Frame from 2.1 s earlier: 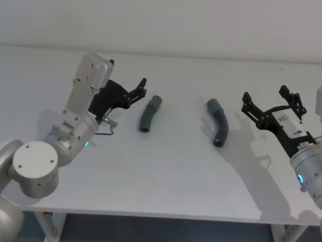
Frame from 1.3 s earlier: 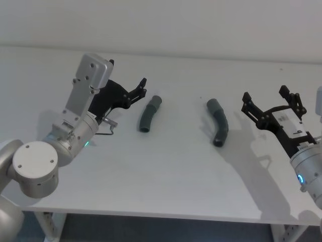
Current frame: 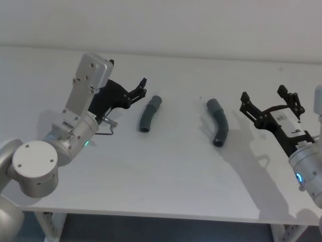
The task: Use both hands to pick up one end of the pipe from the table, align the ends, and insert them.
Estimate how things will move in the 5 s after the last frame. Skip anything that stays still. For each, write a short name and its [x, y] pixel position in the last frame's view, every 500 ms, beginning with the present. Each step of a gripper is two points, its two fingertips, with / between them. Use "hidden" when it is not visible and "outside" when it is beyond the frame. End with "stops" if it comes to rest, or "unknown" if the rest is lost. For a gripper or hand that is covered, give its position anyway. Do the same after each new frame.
robot's left gripper: [114, 62]/[144, 81] [119, 69]/[149, 85] [134, 81]/[161, 96] [142, 95]/[167, 111] [139, 98]/[163, 112] [142, 95]/[166, 110] [144, 97]/[167, 112] [143, 98]/[167, 114] [143, 99]/[167, 114] [144, 100]/[166, 114] [149, 103]/[161, 111]
robot's right gripper: [244, 94]/[279, 87] [223, 93]/[257, 84] [212, 99]/[244, 90] [206, 103]/[237, 94] [201, 108]/[230, 98] [201, 112]/[229, 103] [204, 115]/[232, 106] [206, 116]/[233, 107] [212, 114]/[228, 108] [217, 113]/[224, 110] [217, 113]/[224, 110]

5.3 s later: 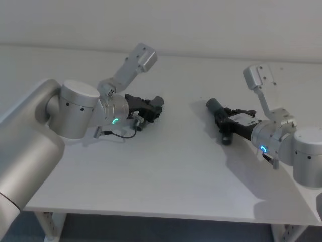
gray pipe with white connector: [150, 110] [150, 110] [150, 110] [155, 101] [161, 89] [165, 78] [169, 69] [173, 63] [175, 61] stops
curved dark gray pipe: [223, 120] [223, 120] [223, 120] [228, 113] [243, 97] [253, 85] [259, 74] [259, 72] [253, 74] [244, 73] [243, 78]
robot's left gripper: [150, 104]/[159, 110] [150, 104]/[159, 110] [150, 104]/[159, 110] [157, 94]/[165, 101] [164, 80]/[170, 90] [169, 69]/[173, 80] [175, 62]/[176, 74] [181, 57]/[178, 70] [186, 56]/[181, 67] [189, 58]/[182, 67] [190, 59]/[182, 68]
robot's right gripper: [217, 113]/[224, 110] [217, 113]/[224, 110] [217, 113]/[224, 110] [222, 104]/[230, 101] [235, 89]/[244, 85] [249, 75]/[257, 68] [252, 68]/[259, 59] [250, 74]/[255, 64] [242, 73]/[248, 64] [232, 74]/[237, 64] [233, 80]/[236, 71]

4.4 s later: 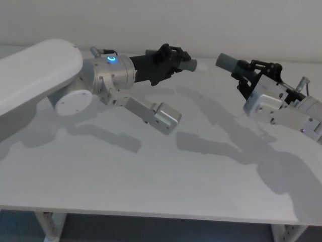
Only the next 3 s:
curved dark gray pipe: [244, 72] [243, 77] [242, 81] [238, 82] [234, 82] [230, 82] [229, 81]
robot's right gripper: [234, 73]/[238, 63] [232, 79]/[236, 70] [231, 83]/[234, 73] [227, 83]/[231, 73] [223, 83]/[226, 74] [218, 83]/[222, 74] [217, 82]/[220, 72]

